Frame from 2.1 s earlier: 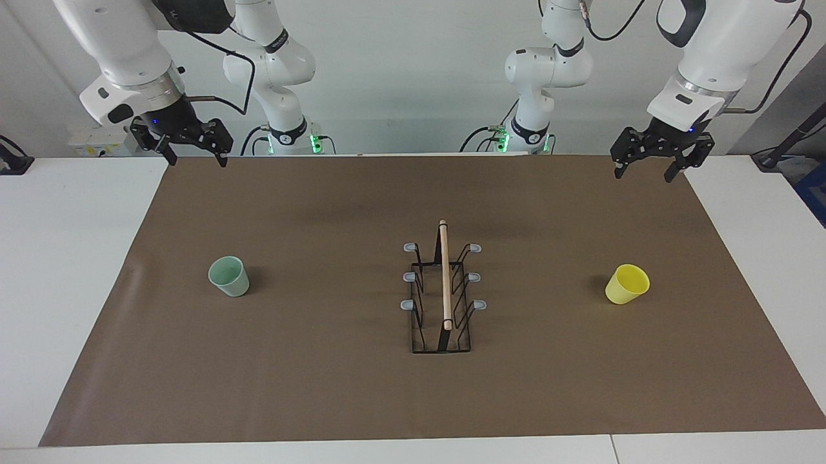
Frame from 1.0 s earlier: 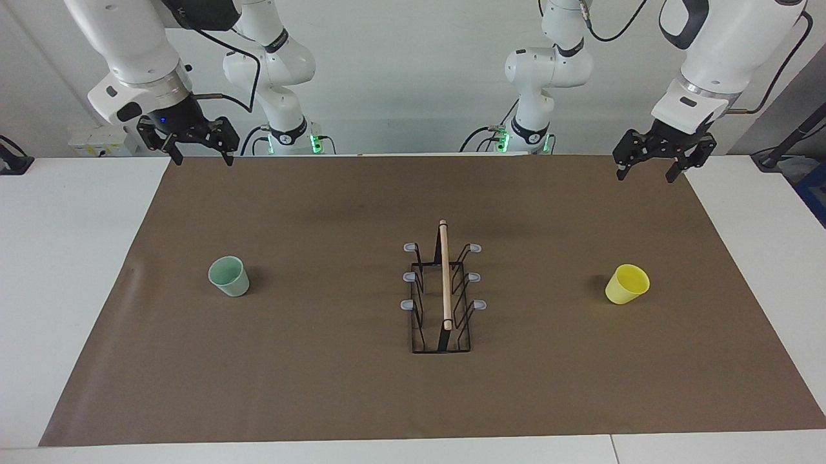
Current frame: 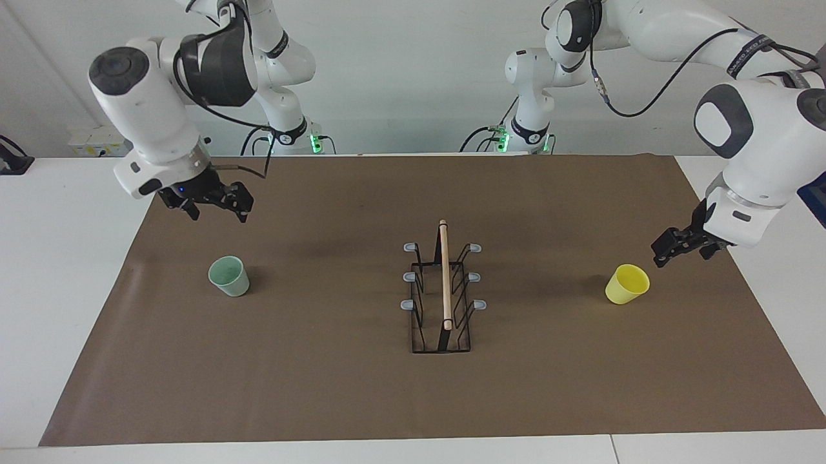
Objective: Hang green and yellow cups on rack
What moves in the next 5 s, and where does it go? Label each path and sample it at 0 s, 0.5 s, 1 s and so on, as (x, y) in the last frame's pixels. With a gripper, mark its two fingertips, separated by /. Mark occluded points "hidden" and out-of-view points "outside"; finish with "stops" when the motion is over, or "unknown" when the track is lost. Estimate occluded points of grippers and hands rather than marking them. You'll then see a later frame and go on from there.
yellow cup: (627, 284) (627, 284) (627, 284) (627, 284) (627, 284) (627, 284) (626, 284) (624, 284) (627, 279) (646, 269) (660, 260)
robot's left gripper: (661, 263)/(704, 255) (667, 296)/(684, 272) (667, 309)/(664, 274) (681, 317)/(665, 283) (673, 297)/(651, 266) (656, 297)/(629, 269) (632, 306)/(602, 280) (628, 304)/(604, 283) (632, 301)/(610, 283) (658, 291)/(634, 273) (676, 282)/(655, 262)
robot's right gripper: (198, 217)/(242, 219) (221, 274)/(265, 269) (252, 290)/(278, 264) (260, 281)/(266, 250) (257, 279)/(253, 248) (246, 284)/(243, 255) (239, 292)/(236, 264) (240, 297)/(235, 269) (235, 298)/(230, 270) (225, 298)/(222, 274) (222, 299)/(222, 278)

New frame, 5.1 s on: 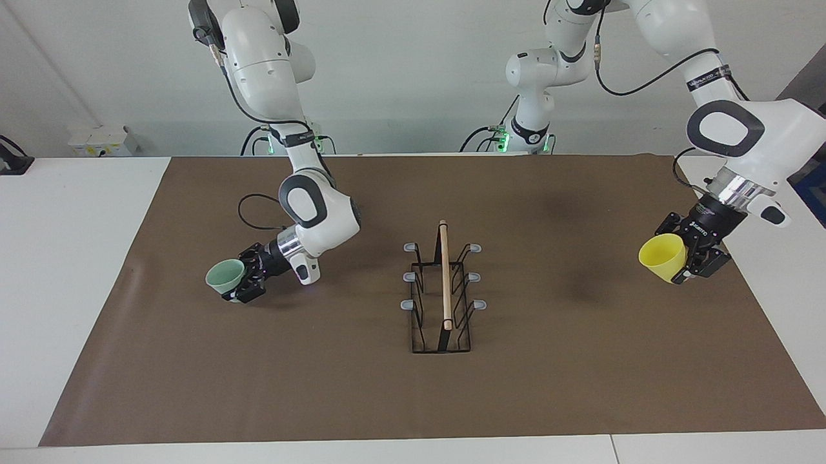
green cup: (228, 280) (229, 255) (238, 241) (257, 228) (292, 211) (310, 199) (341, 200) (377, 209) (388, 214) (394, 215) (399, 217)
yellow cup: (663, 258) (647, 254) (622, 248) (587, 244) (527, 249) (499, 244) (493, 241) (490, 242) (484, 245) (479, 248) (469, 256)
robot's left gripper: (677, 281)/(658, 262) (658, 279)/(648, 259) (626, 265)/(627, 247) (566, 271)/(580, 256) (523, 266)/(542, 254) (491, 260)/(511, 250) (489, 258)/(509, 247) (488, 260)/(507, 249) (484, 260)/(503, 250) (477, 265)/(496, 255) (472, 263)/(501, 248)
robot's right gripper: (223, 298)/(225, 278) (217, 272)/(232, 254) (225, 253)/(249, 236) (260, 236)/(287, 216) (291, 233)/(314, 207) (312, 218)/(331, 190) (346, 220)/(361, 194) (383, 226)/(398, 199) (391, 232)/(405, 206) (400, 232)/(414, 206) (402, 234)/(416, 208)

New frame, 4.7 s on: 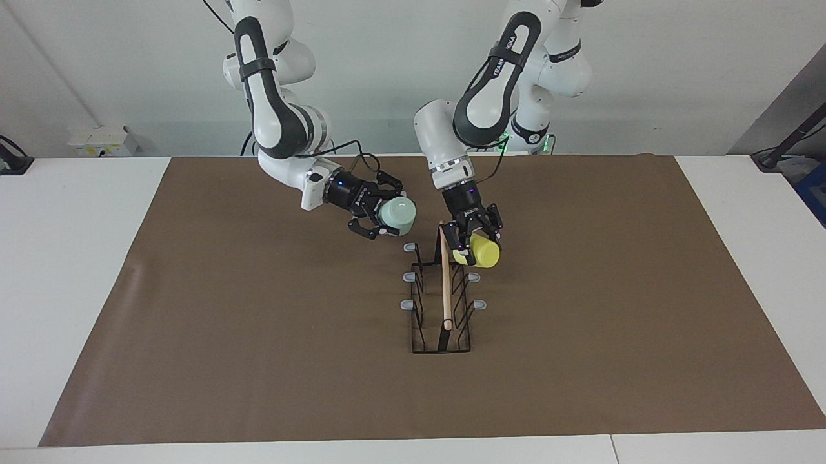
green cup: (396, 215) (399, 218) (401, 222) (407, 227) (413, 233) (413, 242) (411, 253) stops
robot's left gripper: (474, 265)/(499, 251) (475, 258)/(505, 244) (496, 256)/(530, 240) (527, 257)/(567, 244) (564, 241)/(609, 237) (614, 212)/(659, 216) (650, 186)/(699, 191) (649, 182)/(698, 187) (645, 181)/(693, 186) (642, 174)/(690, 179) (635, 167)/(682, 172)
robot's right gripper: (401, 233)/(415, 207) (402, 236)/(416, 210) (404, 240)/(418, 215) (412, 243)/(426, 218) (417, 251)/(431, 227) (416, 257)/(429, 234) (408, 261)/(427, 230) (371, 264)/(397, 236) (284, 281)/(309, 259) (218, 286)/(234, 264) (190, 279)/(206, 252)

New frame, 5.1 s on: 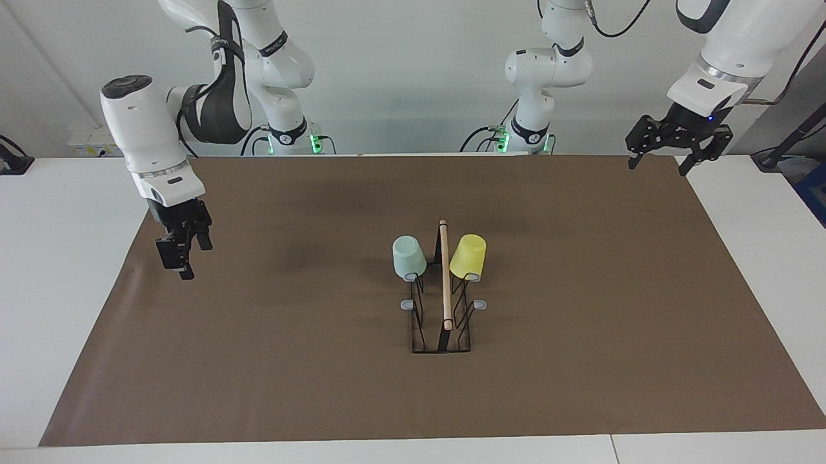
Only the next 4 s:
robot's right gripper: (188, 277)/(206, 250) (193, 265)/(226, 240) (185, 234)/(233, 220) (169, 181)/(218, 177) (171, 166)/(219, 165) (191, 164)/(237, 163) (191, 165)/(237, 163) (181, 165)/(227, 164) (182, 167)/(230, 166)

